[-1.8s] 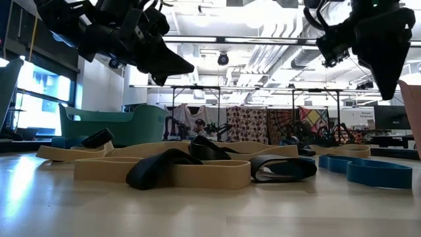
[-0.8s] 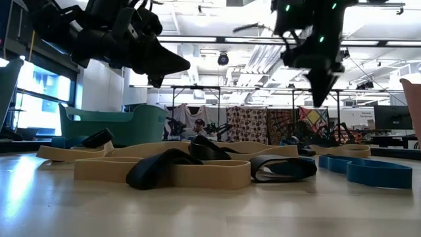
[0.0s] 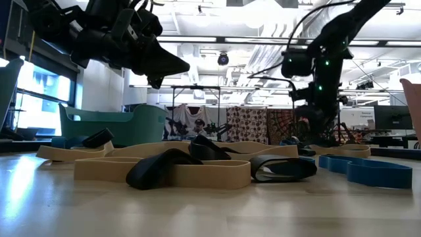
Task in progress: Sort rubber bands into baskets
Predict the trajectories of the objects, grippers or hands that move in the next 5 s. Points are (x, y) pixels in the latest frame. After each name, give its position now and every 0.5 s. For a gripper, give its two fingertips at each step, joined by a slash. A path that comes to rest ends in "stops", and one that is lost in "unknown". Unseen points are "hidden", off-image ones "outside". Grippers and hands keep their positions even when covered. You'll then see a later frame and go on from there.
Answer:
black rubber band: (322, 143) (322, 143) (308, 129) hidden hidden hidden hidden hidden hidden hidden hidden
robot's right gripper: (315, 138)/(320, 135) (320, 146)/(324, 143) (306, 123)/(306, 123) (295, 72)/(295, 72) (352, 12)/(352, 12) outside outside outside outside outside (291, 77)/(291, 77)

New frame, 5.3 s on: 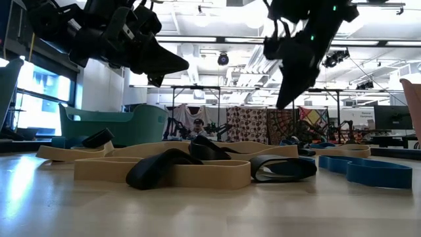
black rubber band: hidden hidden hidden hidden (251, 111) (269, 98) (276, 116) hidden hidden (263, 138) (279, 110)
robot's right gripper: (277, 110)/(278, 111) (263, 124)/(266, 123) (265, 148)/(267, 146) (264, 153)/(265, 153) (254, 129)/(254, 129) (260, 89)/(260, 89) (261, 104)/(262, 104) (258, 136)/(263, 135) (257, 142)/(262, 143) (256, 149)/(258, 150) (260, 105)/(260, 105)

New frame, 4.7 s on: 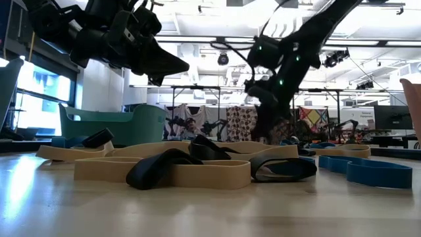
black rubber band: (263, 138) (289, 91) (352, 47) (416, 30) hidden hidden hidden hidden hidden hidden hidden
robot's left gripper: (188, 67)/(188, 67) (188, 68)/(188, 68) (188, 68)/(188, 68) (188, 68)/(188, 68) (188, 68)/(188, 68) (188, 68)/(188, 68) (188, 67)/(188, 67) (188, 67)/(188, 67) (189, 68)/(189, 68) (175, 93)/(175, 93) (149, 131)/(146, 132)
robot's right gripper: (254, 137)/(255, 137) (273, 76)/(273, 76) (341, 1)/(341, 1) outside outside outside outside (328, 37)/(328, 37) (278, 93)/(278, 94) (223, 120)/(223, 120) (223, 121)/(223, 121)

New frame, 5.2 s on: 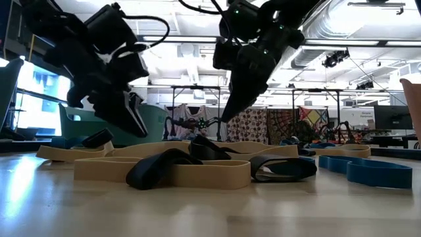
black rubber band: (100, 140) (100, 140) (122, 132) (166, 106) (183, 79) (187, 70) (203, 56) (259, 26) hidden (408, 6) hidden
robot's left gripper: (145, 136)/(142, 136) (139, 145)/(137, 144) (141, 151)/(140, 151) (179, 108)/(179, 108) (192, 83)/(192, 83) (193, 81)/(193, 81) (195, 86)/(195, 82) (195, 85)/(195, 81) (194, 88)/(194, 84) stops
robot's right gripper: (223, 121)/(223, 121) (220, 119)/(220, 119) (219, 118)/(219, 118) (194, 92)/(198, 91) (186, 72)/(189, 67) (187, 63)/(187, 63) (197, 58)/(197, 58) (294, 23)/(294, 23) outside outside outside

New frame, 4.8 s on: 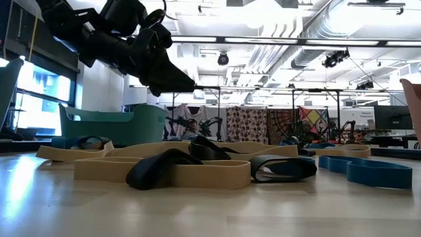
black rubber band: (301, 150) (301, 150) (301, 150) (301, 150) (301, 150) (301, 150) (301, 150) (300, 149) (297, 138) (303, 103) (330, 67)
robot's left gripper: (194, 89)/(193, 84) (194, 89)/(193, 85) (193, 91)/(192, 88) (193, 91)/(192, 88) (193, 91)/(192, 89) (191, 94)/(191, 91) (191, 95)/(190, 92) (189, 98)/(188, 95) stops
robot's right gripper: outside outside outside (360, 71)/(359, 71) (300, 103)/(303, 103) (291, 138)/(298, 135) (287, 140)/(295, 137) (288, 153)/(291, 152) (286, 134)/(286, 134) (297, 79)/(297, 79) (323, 35)/(323, 35)

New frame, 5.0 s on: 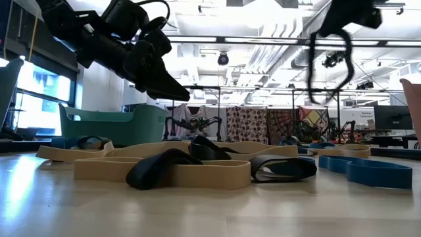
black rubber band: (330, 67) (391, 40) hidden hidden hidden hidden hidden hidden hidden hidden hidden
robot's left gripper: (189, 98)/(188, 95) (189, 98)/(188, 95) (189, 98)/(188, 95) (189, 98)/(188, 95) (189, 98)/(188, 95) (182, 106)/(182, 103) (180, 101)/(179, 100) stops
robot's right gripper: (323, 35)/(323, 35) outside outside outside outside (376, 12)/(375, 27) (247, 60)/(247, 69) (239, 141)/(236, 144) (242, 165)/(240, 166) (236, 135)/(236, 135) (248, 131)/(246, 132)

